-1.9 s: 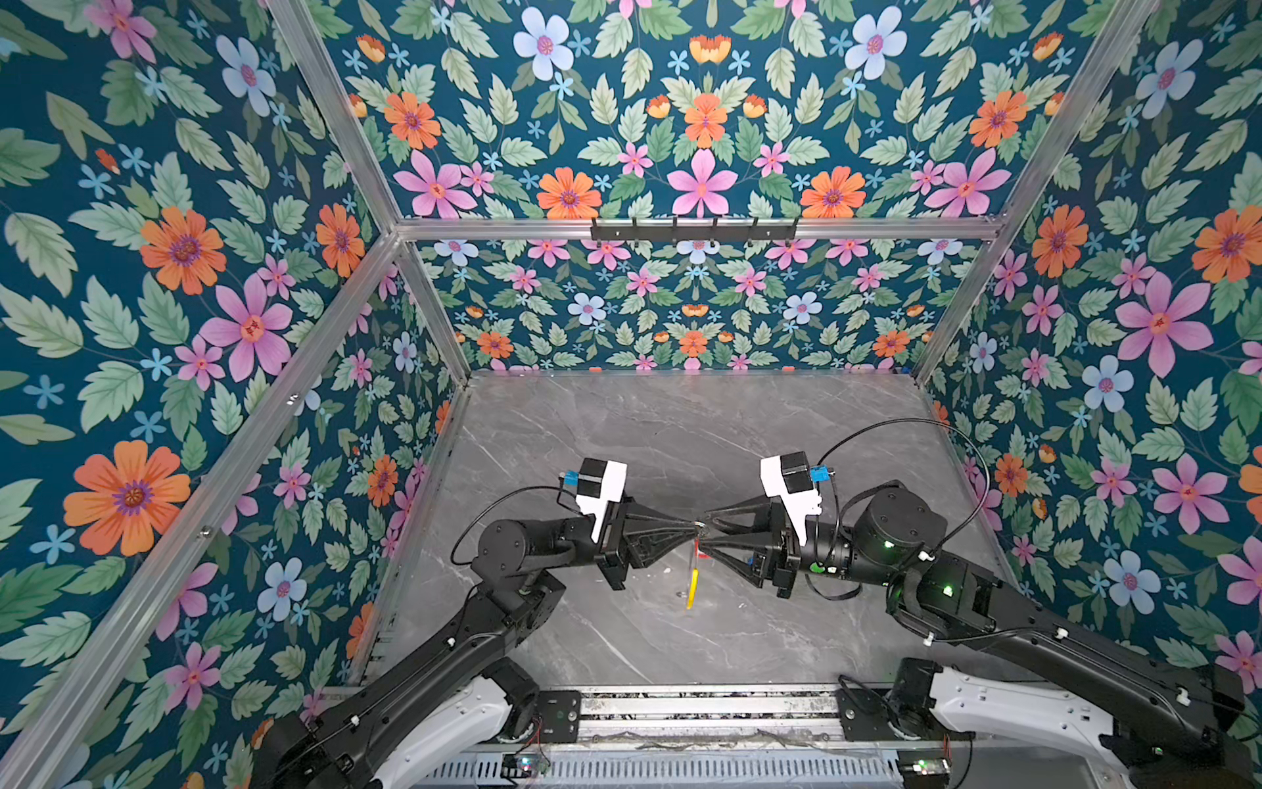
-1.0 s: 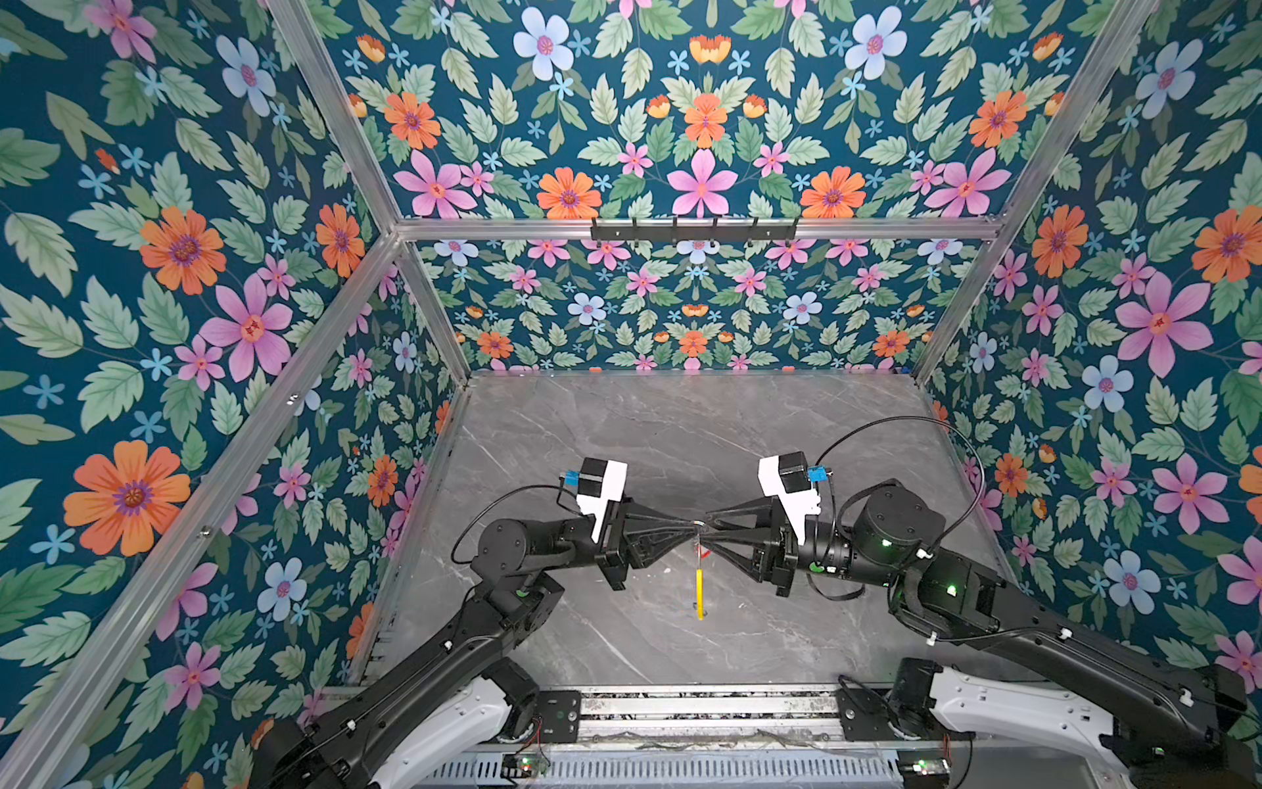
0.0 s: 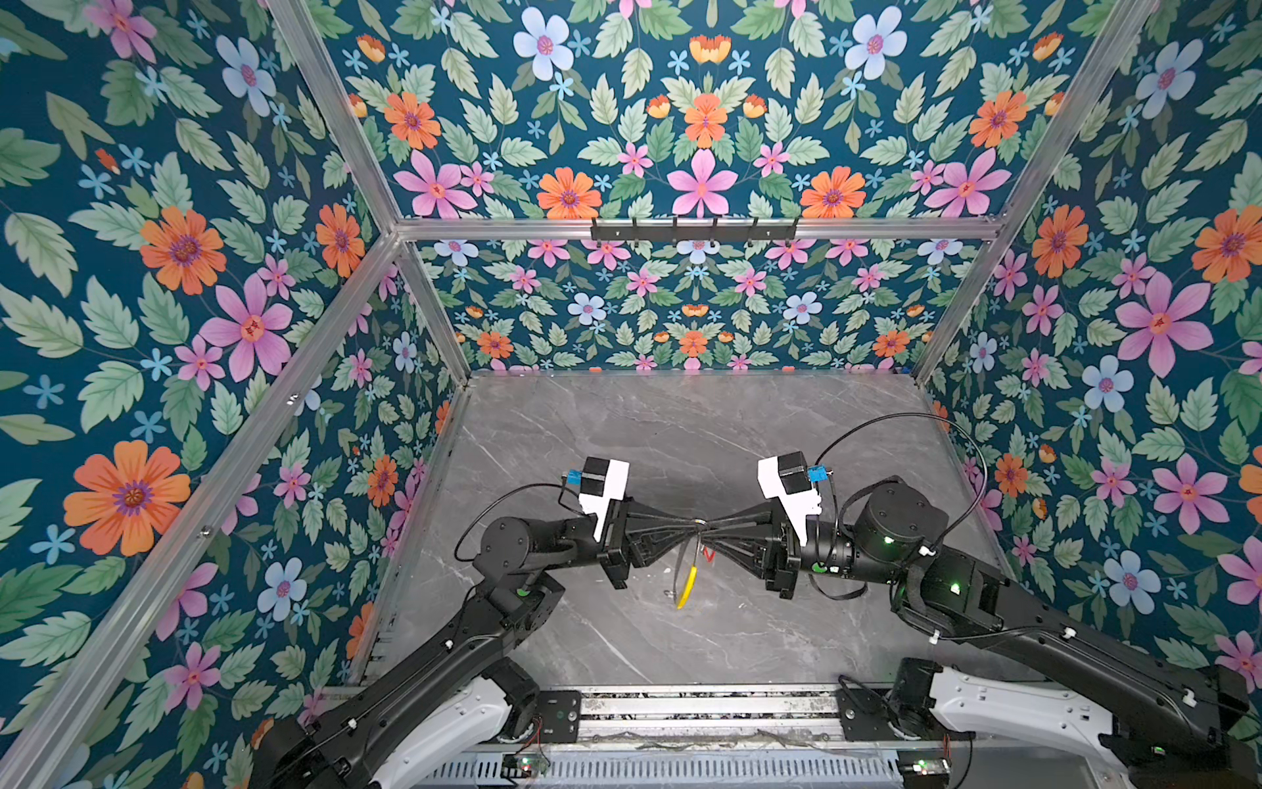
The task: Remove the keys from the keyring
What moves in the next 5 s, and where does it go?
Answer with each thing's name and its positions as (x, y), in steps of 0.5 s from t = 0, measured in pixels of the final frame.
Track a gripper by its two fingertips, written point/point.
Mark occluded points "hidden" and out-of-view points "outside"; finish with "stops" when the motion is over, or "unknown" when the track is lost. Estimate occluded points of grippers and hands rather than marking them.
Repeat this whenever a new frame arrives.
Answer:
robot's right gripper: (702, 537)/(703, 529) (703, 533)/(703, 532) (704, 536)/(704, 536) (714, 550)/(714, 549) (717, 543)/(717, 542) (713, 539)/(713, 538) (711, 538)/(711, 538) (710, 541)/(710, 540) (708, 544)/(714, 530) (716, 554)/(724, 526) (715, 564)/(715, 539)

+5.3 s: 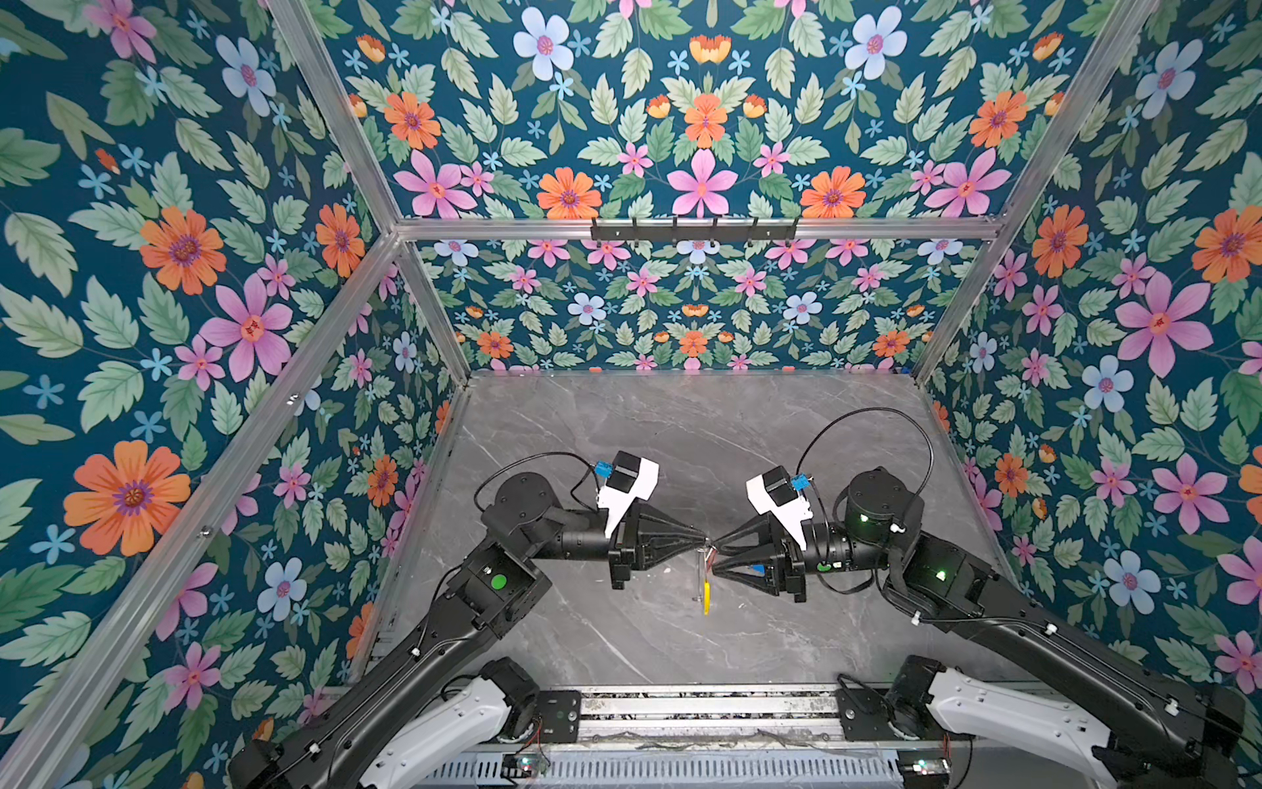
large metal keyring with yellow sleeve: (704, 576) (701, 578) (700, 568) (702, 565) (705, 568) (692, 564) (682, 571) (666, 580) (688, 548) (681, 550) (673, 551)
key with red tag: (710, 558) (710, 557) (711, 550) (708, 548) (705, 550) (698, 550) (690, 550) (676, 548) (706, 552) (704, 557) (701, 561)
robot's left gripper: (705, 540)/(705, 540) (704, 533)/(704, 533) (703, 526)/(703, 526) (702, 522)/(702, 522) (701, 522)/(701, 522) (699, 522)/(699, 522) (693, 520)/(693, 520) (687, 516)/(687, 517) (677, 514)/(677, 514) stops
robot's right gripper: (713, 568)/(712, 549) (710, 566)/(709, 552) (724, 544)/(724, 527) (711, 542)/(712, 530) (711, 538)/(711, 537) (703, 543)/(704, 542) (692, 543)/(692, 542) (680, 542)/(680, 541) (714, 539)/(714, 538) (744, 512)/(745, 512) (712, 558)/(712, 558)

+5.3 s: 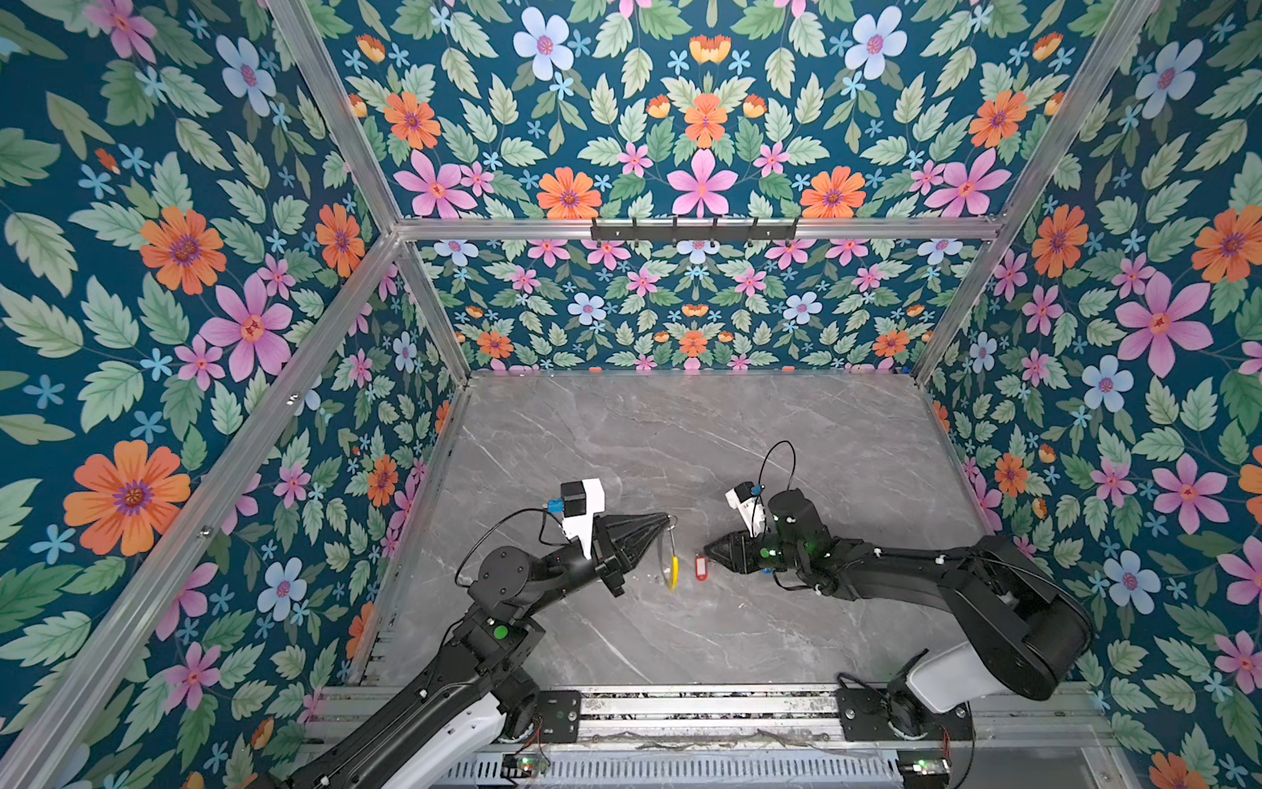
large metal keyring with yellow sleeve: (668, 552) (677, 553) (675, 537) (686, 524) (678, 540) (652, 567) (638, 577) stops
robot's left gripper: (668, 518)/(668, 518) (667, 506)/(667, 506) (669, 490)/(669, 490) (671, 489)/(671, 489) (649, 463)/(674, 487) (614, 454)/(655, 493) (617, 460)/(658, 498) (611, 456)/(656, 487) (551, 435)/(607, 437) (492, 490)/(540, 482) (496, 481)/(544, 474)
robot's right gripper: (705, 550)/(714, 547) (720, 512)/(731, 500) (671, 529)/(686, 508) (675, 520)/(680, 514) (678, 517)/(679, 515) (630, 561)/(631, 560) (631, 559)/(646, 552) (651, 529)/(684, 511) (727, 496)/(770, 484) (771, 493)/(817, 488) (803, 478)/(850, 482)

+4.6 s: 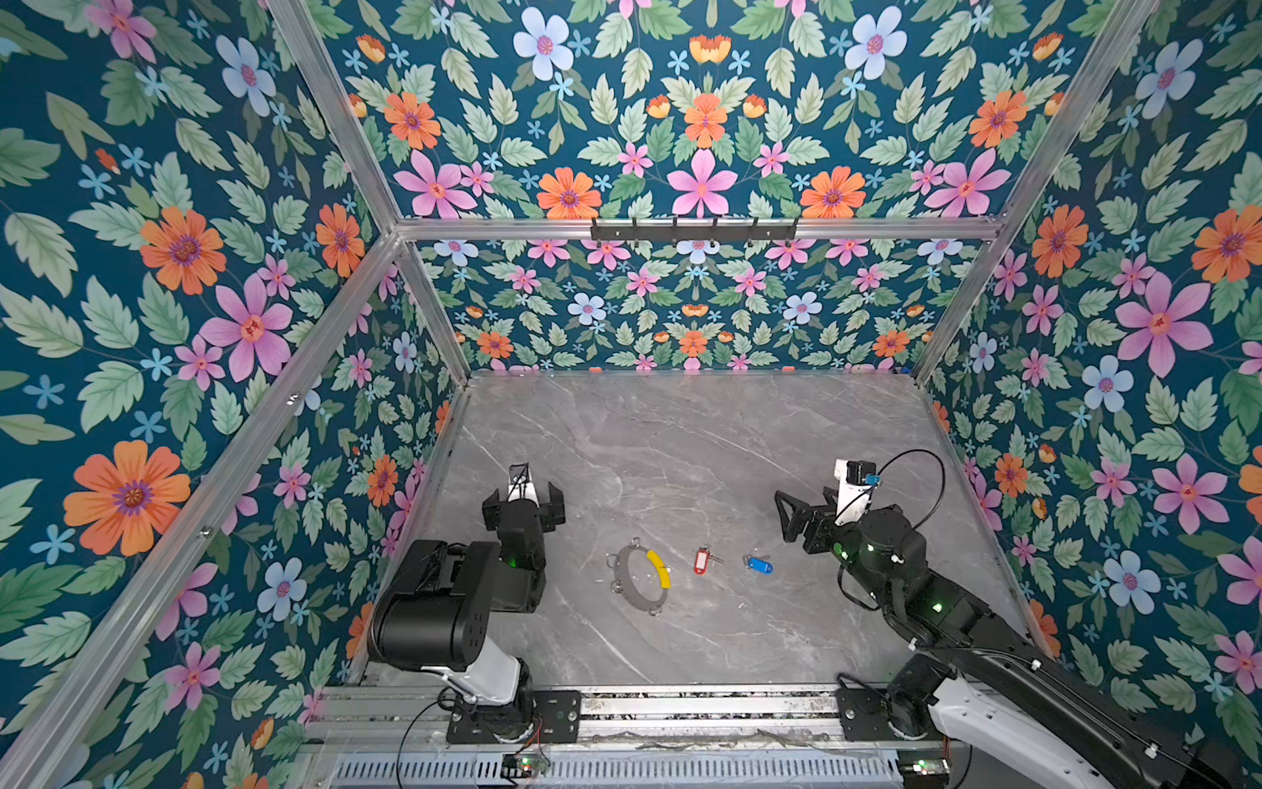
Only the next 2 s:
robot's right gripper: (777, 496)/(822, 493) (834, 473)/(883, 486) (861, 492)/(910, 506) (847, 481)/(894, 489) (848, 480)/(895, 487)

